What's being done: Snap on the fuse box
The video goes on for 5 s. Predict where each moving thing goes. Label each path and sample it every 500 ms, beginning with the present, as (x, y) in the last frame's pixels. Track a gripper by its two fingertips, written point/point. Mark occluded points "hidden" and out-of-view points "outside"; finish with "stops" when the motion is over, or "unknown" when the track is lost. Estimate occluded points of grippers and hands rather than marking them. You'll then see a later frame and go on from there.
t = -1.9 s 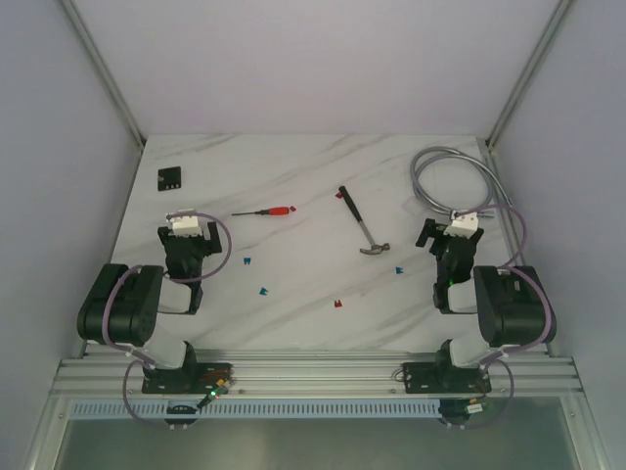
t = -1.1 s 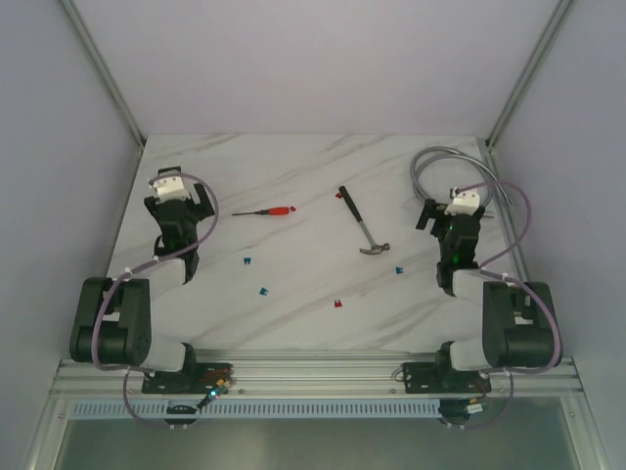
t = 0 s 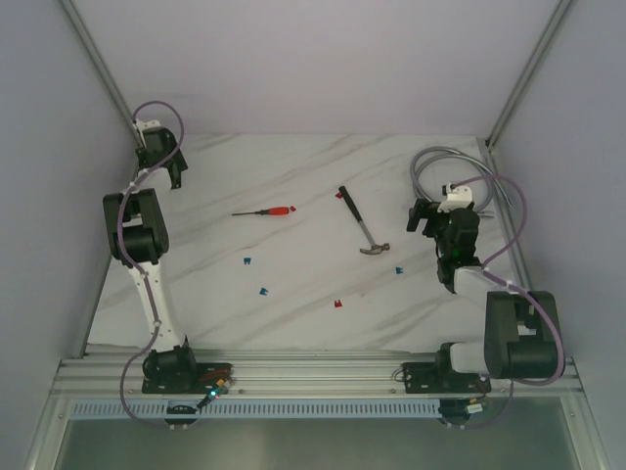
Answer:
black fuse box: (169, 178) (169, 179) (173, 188) (200, 234) (231, 271) (279, 280) (310, 277) (316, 278) stops
robot's left gripper: (158, 172)/(177, 164) (162, 180)/(181, 172) (168, 189)/(184, 182) (196, 236)/(214, 229) (219, 278)/(238, 272) (277, 271)/(296, 269) (303, 277)/(325, 273) (314, 281)/(341, 274) (295, 267)/(326, 261) (250, 252)/(280, 247) (247, 259)/(277, 258)
robot's right gripper: (412, 209)/(443, 210) (410, 209)/(442, 210) (409, 209)/(440, 210) (402, 210)/(433, 210) (383, 224)/(412, 220) (370, 235)/(399, 229) (363, 242)/(391, 235) (359, 249)/(387, 242) (352, 263)/(380, 258) (366, 268)/(393, 268) (390, 265)/(407, 269)

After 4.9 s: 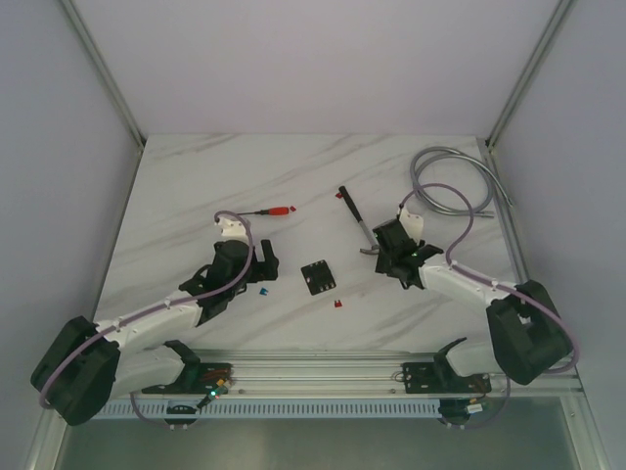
robot's right gripper: (386, 265)/(405, 269) (399, 260)/(413, 264) (398, 269)/(413, 273) (392, 270)/(409, 274) (397, 270)/(413, 274) (395, 273)/(412, 276) (397, 279)/(417, 283) (395, 276)/(409, 281) (393, 277)/(406, 285) (393, 278)/(406, 286) (390, 274)/(404, 279)

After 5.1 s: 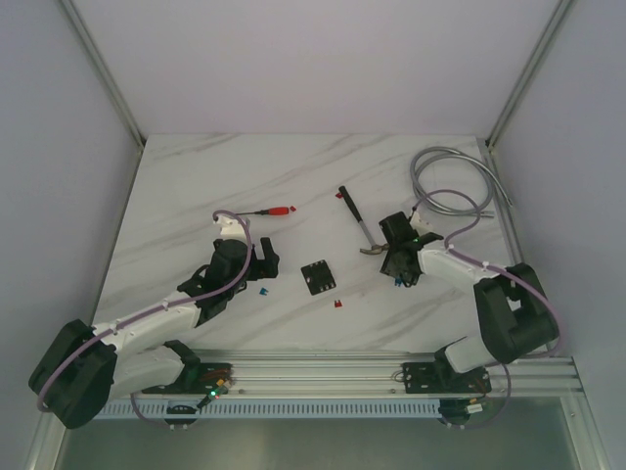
blue blade fuse: (398, 282) (398, 282) (398, 282) (397, 282) (380, 273) (363, 265) (333, 247) (317, 242) (314, 241) stops
robot's left gripper: (247, 257)/(277, 256) (247, 257)/(277, 256) (247, 256)/(277, 256) (246, 256)/(277, 256) (247, 256)/(277, 256) (260, 254)/(288, 254) (293, 252)/(313, 255) (309, 247)/(317, 248) (312, 242)/(315, 243) (311, 241)/(311, 241) (307, 239)/(307, 239)
robot's right gripper: (390, 274)/(404, 279) (391, 277)/(405, 280) (390, 278)/(402, 280) (394, 279)/(403, 280) (393, 280)/(399, 281) (362, 260)/(368, 261) (328, 239)/(333, 241) (318, 235)/(324, 237) (314, 238)/(320, 240) (309, 237)/(320, 241) (320, 228)/(330, 224)

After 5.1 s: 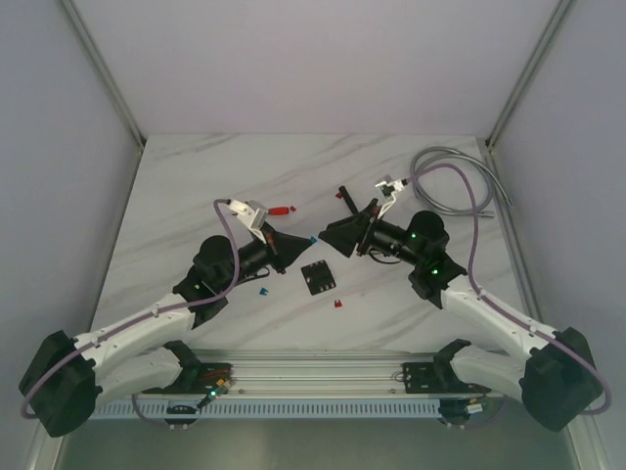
blue blade fuse: (313, 240) (319, 252) (321, 254) (323, 257) (324, 258) (317, 258) (319, 253) hidden hidden hidden hidden
robot's left gripper: (311, 240)/(311, 240) (317, 251)/(317, 251) (319, 254)/(319, 254) (322, 256)/(322, 256) (322, 258)/(322, 258) (305, 241)/(311, 249) (266, 246)/(290, 248) (243, 263)/(271, 263) (229, 264)/(258, 260) stops
robot's right gripper: (320, 234)/(327, 226) (325, 251)/(327, 239) (325, 257)/(325, 249) (324, 259)/(324, 254) (324, 260)/(324, 258) (319, 258)/(320, 256) (320, 253)/(321, 252) (316, 258)/(317, 257) (316, 265)/(317, 264) stops

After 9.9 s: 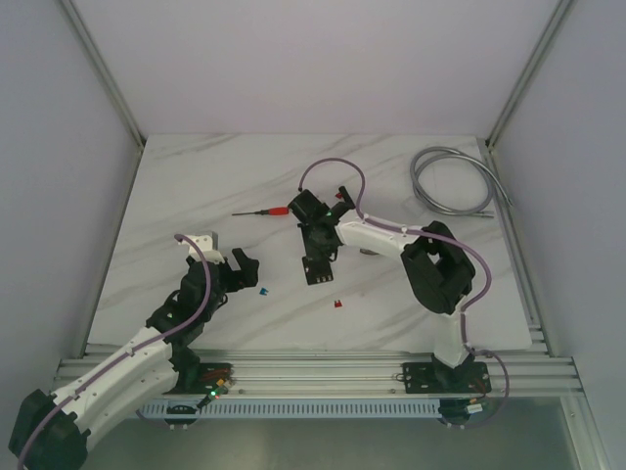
robot's left gripper: (226, 264)/(256, 260) (226, 264)/(256, 260) (226, 264)/(256, 260) (226, 264)/(256, 260) (226, 264)/(256, 260) (226, 264)/(256, 260) (227, 265)/(256, 261) (227, 266)/(257, 262) (235, 270)/(262, 265) (247, 289)/(262, 285) (262, 292)/(271, 290)
robot's right gripper: (315, 260)/(316, 260) (315, 264)/(316, 264) (316, 267)/(318, 266) (314, 272)/(319, 270) (313, 269)/(319, 266) (314, 268)/(317, 266) (317, 268)/(317, 268) (317, 268)/(317, 268) (310, 254)/(319, 250) (318, 262)/(340, 251) (322, 263)/(347, 251)

